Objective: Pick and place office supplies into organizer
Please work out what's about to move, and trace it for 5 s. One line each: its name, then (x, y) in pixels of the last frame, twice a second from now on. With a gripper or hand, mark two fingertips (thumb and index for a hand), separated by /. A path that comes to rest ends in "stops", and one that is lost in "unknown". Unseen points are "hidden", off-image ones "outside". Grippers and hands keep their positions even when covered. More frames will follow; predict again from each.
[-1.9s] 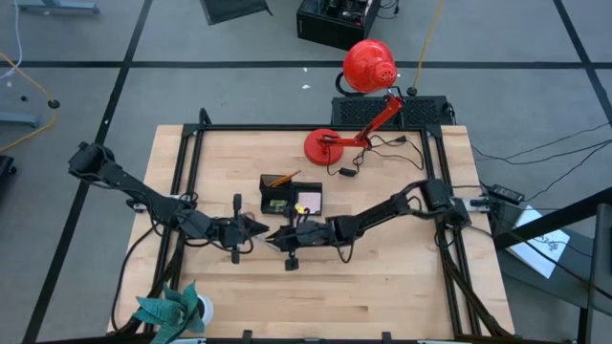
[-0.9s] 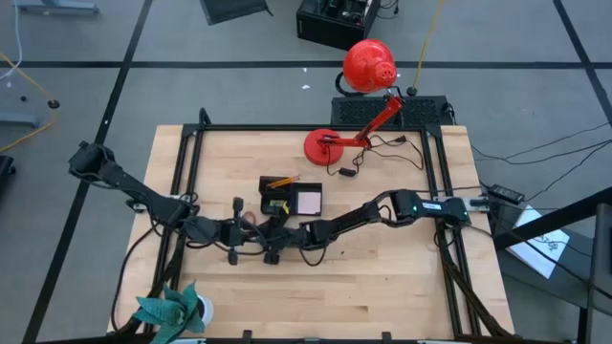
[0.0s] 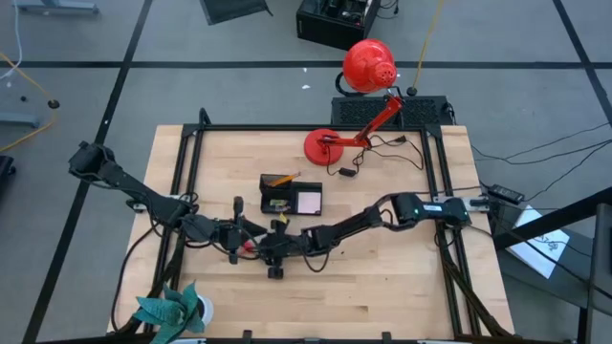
red-handled scissors: (250, 246) (249, 247) (249, 248) (249, 247) (249, 247) (251, 248) (253, 249) (255, 248) (255, 246) hidden (239, 218)
robot's left gripper: (268, 231)/(267, 232) (268, 230)/(268, 232) (268, 230)/(268, 232) (266, 226)/(266, 228) (259, 225)/(259, 226) (251, 230)/(251, 232) (248, 250)/(245, 257) (251, 235)/(245, 253) (248, 240)/(243, 252) (246, 242)/(243, 248) (250, 219)/(247, 224)
robot's right gripper: (266, 258)/(267, 249) (260, 257)/(261, 247) (252, 256)/(255, 242) (255, 253)/(257, 239) (255, 256)/(257, 241) (268, 266)/(267, 259) (287, 278)/(287, 278) (293, 276)/(293, 276) stops

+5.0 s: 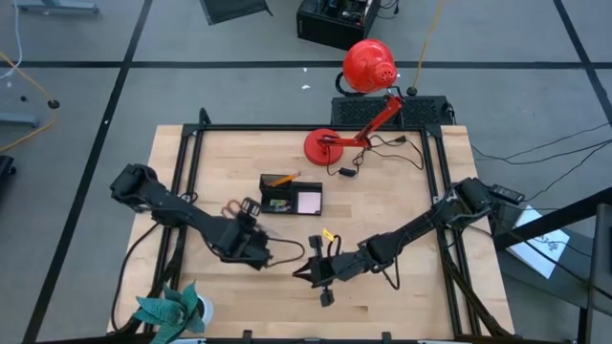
red-handled scissors: (239, 218) (248, 186) (256, 155) (264, 152) stops
robot's left gripper: (250, 219)/(247, 224) (248, 184)/(245, 188) (256, 167)/(256, 167) (252, 167)/(252, 167) (245, 168)/(245, 170) (258, 132)/(258, 133) (285, 126)/(288, 129) (278, 111)/(284, 114) (276, 127)/(283, 129) (259, 133)/(266, 136) (260, 144)/(268, 146)
robot's right gripper: (293, 275)/(293, 275) (300, 285)/(300, 285) (301, 284)/(301, 284) (304, 273)/(304, 272) (303, 273)/(303, 272) (304, 276)/(304, 275) (304, 276)/(304, 275) (308, 278)/(308, 278) stops

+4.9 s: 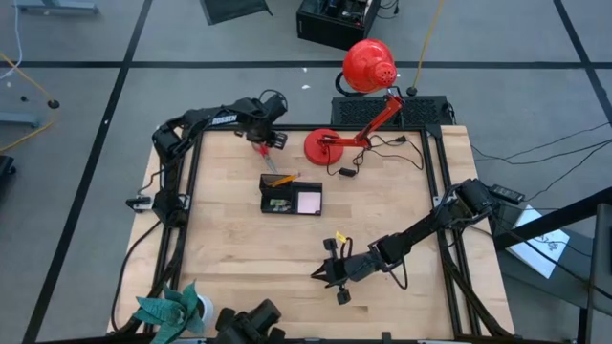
human hand: outside outside outside outside outside (194, 287)/(208, 288) (202, 290)/(215, 284) (209, 293)/(221, 284) stops
robot's left gripper: (260, 142)/(268, 145) (253, 144)/(260, 147) (253, 146)/(260, 150) (263, 139)/(271, 141) (263, 127)/(265, 135) (250, 127)/(245, 133) (257, 129)/(251, 134) (273, 131)/(267, 137) (261, 137)/(256, 143) (265, 135)/(259, 140) (268, 138)/(262, 144)
robot's right gripper: (310, 277)/(310, 276) (312, 277)/(312, 276) (312, 277)/(312, 276) (312, 277)/(312, 276) (312, 274)/(312, 274) (311, 248)/(311, 247) (313, 246)/(313, 245) (314, 251)/(314, 250) stops

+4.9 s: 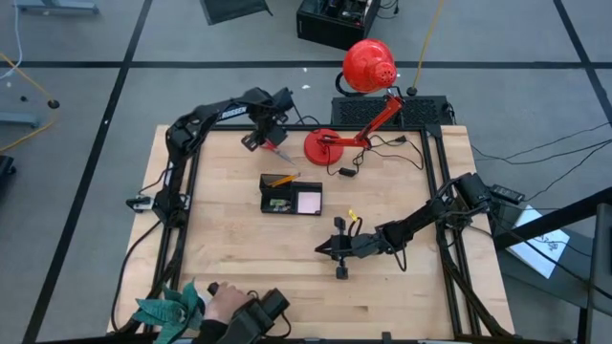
red-handled scissors: (273, 147) (273, 147) (273, 147) (272, 140) (275, 132) (282, 147) (282, 161) (287, 165) (293, 169) stops
human hand: (211, 293)/(224, 283) (213, 295)/(224, 284) (214, 295)/(224, 285) (210, 294)/(220, 282) (205, 306)/(217, 300) (204, 321)/(220, 327) outside outside outside outside outside
robot's left gripper: (268, 137)/(262, 142) (266, 141)/(260, 146) (266, 143)/(263, 146) (262, 133)/(262, 134) (264, 119)/(264, 119) (265, 125)/(264, 125) (274, 149)/(273, 149) (282, 156)/(281, 156) (292, 164)/(291, 164) (294, 167)/(292, 168) (293, 170)/(292, 170)
robot's right gripper: (314, 251)/(314, 250) (315, 250)/(315, 250) (315, 250)/(315, 249) (314, 250)/(314, 249) (314, 250)/(314, 249) (312, 238)/(313, 233) (315, 203)/(323, 188) (307, 197)/(315, 182) (301, 196)/(308, 181) (300, 190)/(306, 178) (303, 184)/(304, 183)

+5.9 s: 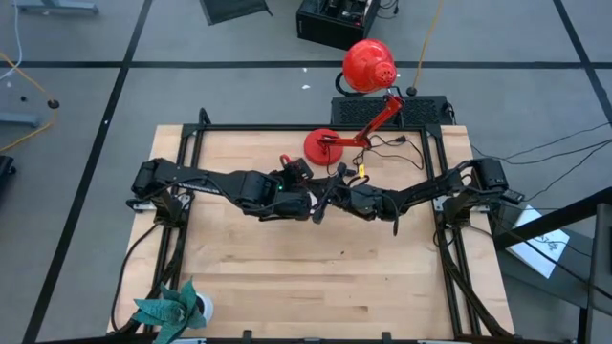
red-handled scissors: (291, 172) (289, 172) (288, 173) hidden hidden hidden (342, 217) stops
robot's left gripper: (297, 162)/(287, 167) (293, 158)/(282, 164) (289, 161)/(278, 168) (287, 153)/(275, 166) (283, 144)/(273, 159) (262, 167)/(260, 179) (245, 211)/(245, 211) (273, 241)/(273, 242) (277, 235)/(277, 236) stops
robot's right gripper: (302, 184)/(303, 183) (302, 185)/(302, 184) (301, 186)/(302, 186) (298, 194)/(298, 194) (299, 193)/(299, 193) (302, 208)/(302, 208) (327, 228)/(327, 227) (335, 234)/(335, 227) (337, 245)/(336, 232) (336, 239)/(335, 228) (340, 241)/(340, 231)

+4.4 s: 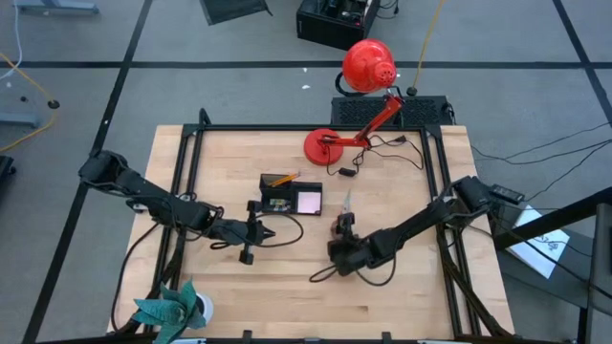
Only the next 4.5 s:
red-handled scissors: (342, 216) (342, 217) (341, 218) (340, 219) (332, 220) (301, 203) (284, 175) (278, 170) (277, 172) (284, 172)
robot's left gripper: (276, 233)/(275, 234) (275, 234)/(274, 236) (275, 234)/(274, 237) (275, 234)/(274, 237) (273, 234)/(273, 238) (263, 241)/(262, 244) (252, 258)/(251, 261) stops
robot's right gripper: (333, 241)/(332, 229) (341, 241)/(341, 231) (337, 237)/(337, 227) (338, 233)/(338, 231) (321, 232)/(321, 230) (301, 197)/(301, 195) (283, 164)/(284, 163) (278, 157)/(278, 155) (276, 163)/(277, 162) (284, 159)/(284, 158)

